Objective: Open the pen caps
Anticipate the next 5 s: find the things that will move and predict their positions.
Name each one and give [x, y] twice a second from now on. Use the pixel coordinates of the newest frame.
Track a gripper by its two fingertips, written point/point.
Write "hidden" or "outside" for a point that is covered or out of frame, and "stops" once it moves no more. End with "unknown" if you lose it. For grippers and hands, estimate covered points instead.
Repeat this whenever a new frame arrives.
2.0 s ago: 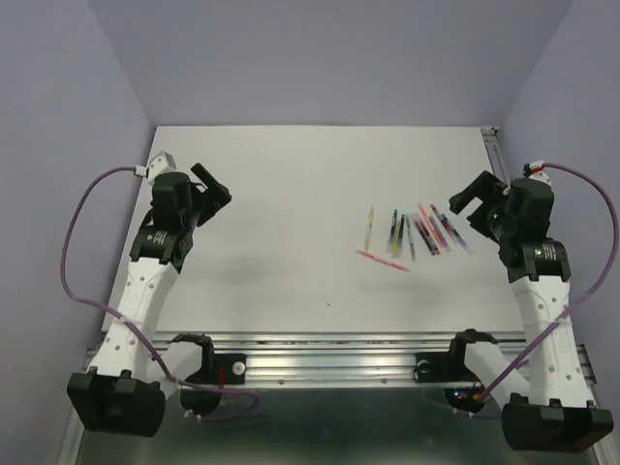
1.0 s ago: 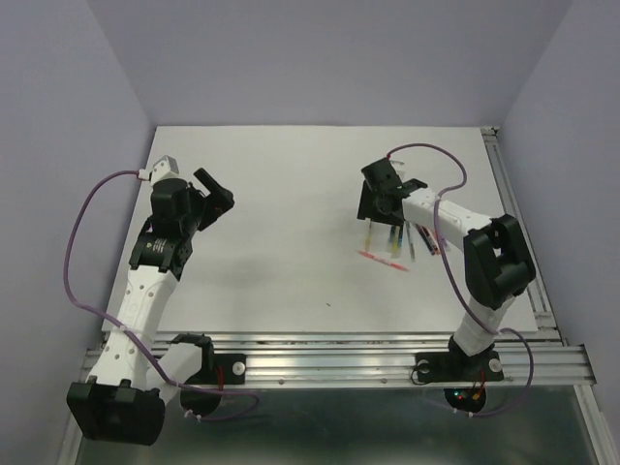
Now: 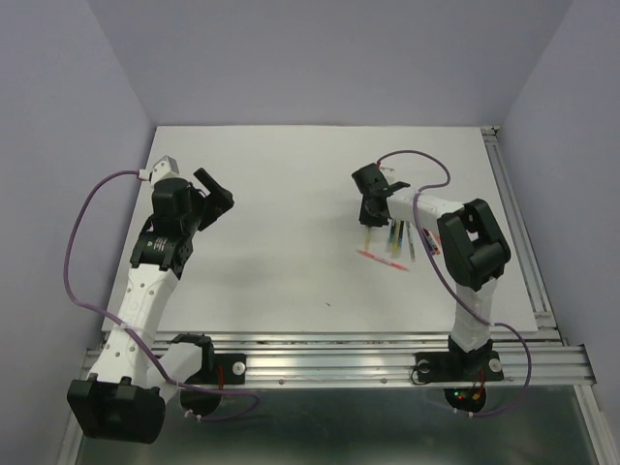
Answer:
yellow highlighter pen: [369, 229] [354, 217] [338, 203] [336, 191] [331, 192] [327, 193] [329, 191] [329, 196] [332, 203] [343, 205] [354, 207]
translucent yellow pen cap: [367, 245] [353, 236] [337, 226] [334, 215] [329, 215] [327, 216] [327, 215] [327, 220] [327, 225] hidden hidden
translucent yellow pen cap: hidden hidden [335, 177] [337, 167] [332, 170] [327, 171] [330, 167] [332, 173] [334, 181] [344, 184] [353, 187]
robot's left gripper: [203, 212]/[229, 194] [222, 207]/[248, 194] [307, 225]/[324, 228] [325, 222]/[341, 225] [329, 221]/[342, 223] [332, 222]/[340, 224] [333, 224]/[335, 224] [332, 228]/[334, 228] [330, 235]/[332, 235] [312, 257]/[314, 256] [288, 251]/[291, 250]
robot's right gripper: [369, 222]/[371, 223] [358, 206]/[360, 206] [333, 194]/[334, 194] [333, 189]/[334, 190] [326, 190]/[327, 191] [326, 188]/[327, 189] [327, 186]/[328, 187] [327, 192]/[329, 194] [323, 200]/[323, 201] [344, 169]/[344, 169] [353, 187]/[354, 188]

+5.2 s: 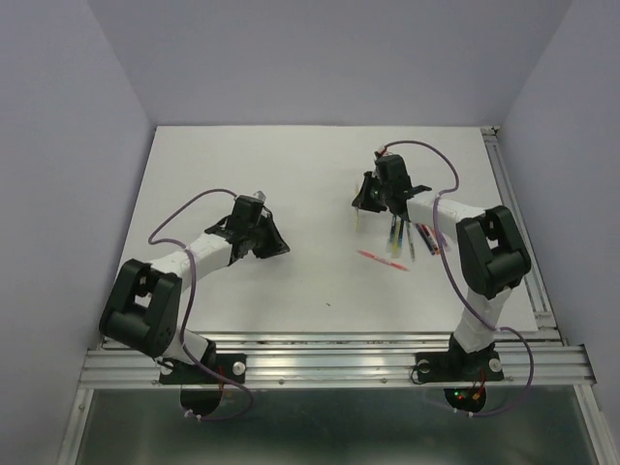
pink highlighter pen: [383, 261] [383, 261] [383, 261] [383, 261] [383, 261] [383, 261] [382, 262] [375, 257] [360, 230] [356, 216] [362, 205]
translucent yellow pen cap: hidden hidden [288, 241] [293, 241] [303, 240] [309, 239] [312, 239] [315, 239] hidden hidden hidden
translucent pink pen cap: [403, 268] [403, 268] [403, 268] [403, 268] [403, 268] [403, 268] [401, 271] [385, 274] [358, 252] [348, 238] [346, 237]
translucent pink pen cap: [362, 253] [362, 253] [362, 253] [362, 253] [362, 253] [362, 253] [363, 253] [366, 241] [361, 208] [363, 194] [371, 185]
robot's left gripper: [285, 250]/[288, 249] [282, 249]/[285, 248] [274, 245]/[286, 241] [268, 244]/[292, 237] [265, 223]/[294, 215] [256, 226]/[285, 216] [255, 227]/[284, 217] [258, 228]/[287, 219] [301, 234]/[324, 235] [334, 244]/[354, 249] [350, 243]/[359, 246]
robot's right gripper: [355, 203]/[356, 203] [358, 214]/[358, 214] [358, 207]/[361, 208] [349, 206]/[364, 207] [354, 207]/[374, 204] [363, 251]/[380, 240] [371, 261]/[377, 257] [369, 267]/[370, 266] [357, 219]/[358, 220] [356, 206]/[357, 207] [356, 204]/[357, 205]

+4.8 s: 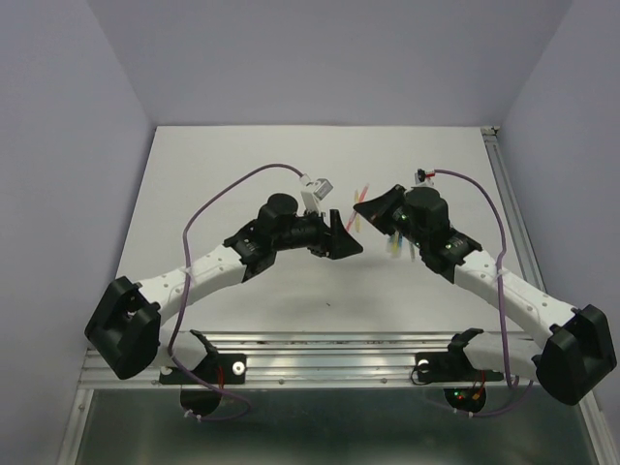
pink highlighter pen: [356, 210] [370, 198] [383, 186] [388, 187] [381, 214] [379, 223] [371, 236] [363, 249] [352, 257] [349, 255] [346, 252]
translucent pink pen cap: [347, 231] [344, 246] [342, 261] [331, 263] [312, 241] hidden hidden hidden [303, 246] stops
translucent pink pen cap: [365, 189] [379, 178] [393, 167] [397, 166] [384, 190] [378, 199] [366, 214] [355, 228] [342, 237] [342, 234] [342, 231]
robot's left gripper: [347, 242]/[362, 247] [350, 242]/[350, 242] [340, 250]/[340, 250] [329, 271]/[329, 271] [311, 240]/[311, 240] [310, 245]/[312, 245] [305, 249]/[315, 249] [303, 240]/[326, 240] [332, 227]/[351, 226] [351, 227]/[356, 227] [347, 223]/[347, 223]
robot's right gripper: [356, 205]/[357, 206] [355, 202]/[356, 203] [346, 204]/[347, 204] [386, 177]/[387, 178] [380, 211]/[381, 211] [377, 216]/[378, 216] [376, 222]/[378, 222] [369, 237]/[370, 237] [345, 251]/[345, 250] [345, 245]/[345, 245] [341, 247]/[342, 247]

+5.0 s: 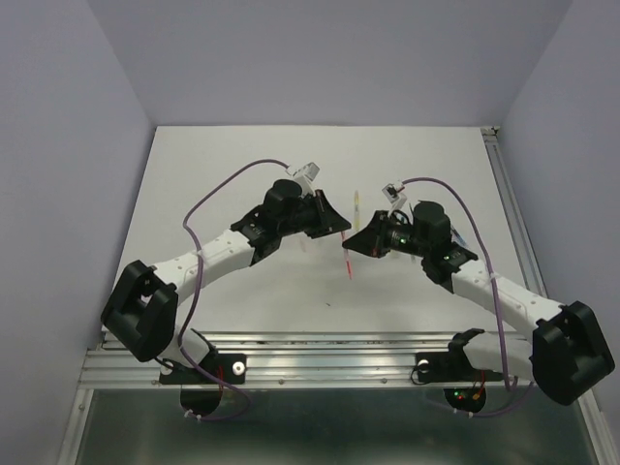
pink highlighter pen: [346, 252] [333, 291] [345, 265] [359, 246] [367, 240] [374, 237] [377, 229] [376, 218] stops
translucent pink pen cap: [342, 231] hidden hidden hidden hidden hidden [315, 240] stops
robot's left gripper: [347, 223]/[347, 223] [316, 167]/[318, 166] [289, 229]/[291, 228] [292, 249]/[294, 249] [292, 252]/[306, 248] [287, 254]/[307, 250] [285, 235]/[314, 230] [277, 235]/[307, 231] [274, 241]/[303, 237] stops
robot's right gripper: [341, 247]/[342, 247] [325, 298]/[325, 298] [343, 253]/[344, 253] [359, 236]/[361, 236] [370, 232]/[372, 233] [375, 228]/[376, 228] [377, 223]/[379, 224] [376, 208]/[378, 208] [373, 206]/[380, 207] [356, 201]/[383, 205] [342, 199]/[368, 200]

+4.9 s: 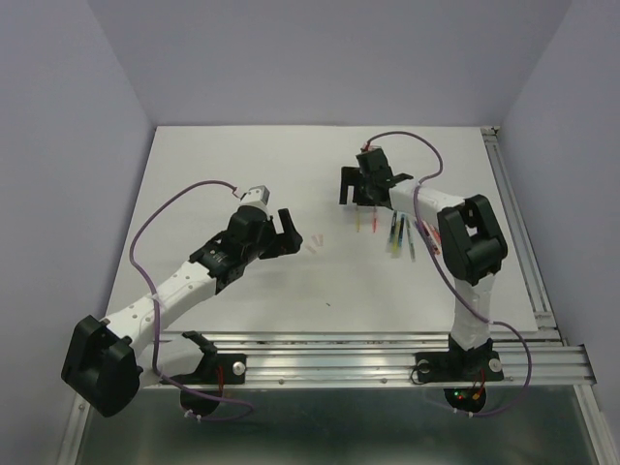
yellow highlighter pen: [356, 211] [357, 212] [351, 221] [336, 229] [326, 242] [323, 244] [318, 253] [324, 320] [353, 233] [362, 220] [368, 213]
translucent yellow pen cap: hidden hidden hidden [327, 208] [316, 224] [312, 226] [308, 233] hidden hidden hidden hidden
robot's left gripper: [271, 242]/[301, 238] [270, 241]/[299, 237] [269, 240]/[298, 234] [292, 224]/[317, 218] [302, 215]/[320, 210] [309, 215]/[317, 212] [309, 219]/[310, 219] [288, 184]/[289, 184] [289, 236]/[290, 236] [293, 246]/[295, 246] [300, 243]/[302, 243]
robot's right gripper: [344, 199]/[370, 200] [352, 204]/[360, 204] [350, 212]/[350, 212] [329, 221]/[329, 221] [316, 233]/[316, 232] [312, 235]/[312, 235] [308, 245]/[309, 245] [314, 314]/[314, 313] [349, 224]/[350, 224] [365, 203]/[365, 204] [368, 206]/[371, 206]

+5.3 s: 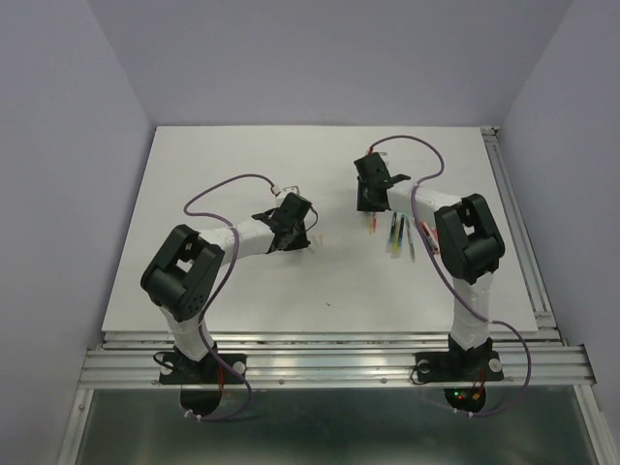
robot's left gripper: [298, 244]/[304, 243] [294, 245]/[312, 242] [285, 227]/[315, 223] [279, 240]/[309, 235] [279, 239]/[309, 235] [278, 239]/[308, 235] [276, 240]/[307, 236] [277, 239]/[307, 235] [276, 240]/[307, 235] [276, 240]/[306, 235] [314, 233]/[340, 236]
robot's right gripper: [364, 206]/[372, 207] [368, 188]/[399, 192] [383, 203]/[409, 209] [386, 196]/[404, 200] [390, 205]/[403, 208] [391, 205]/[399, 207] [392, 212]/[400, 214] [389, 215]/[397, 217] [392, 218]/[395, 219] [392, 218]/[394, 218] [392, 206]/[393, 207]

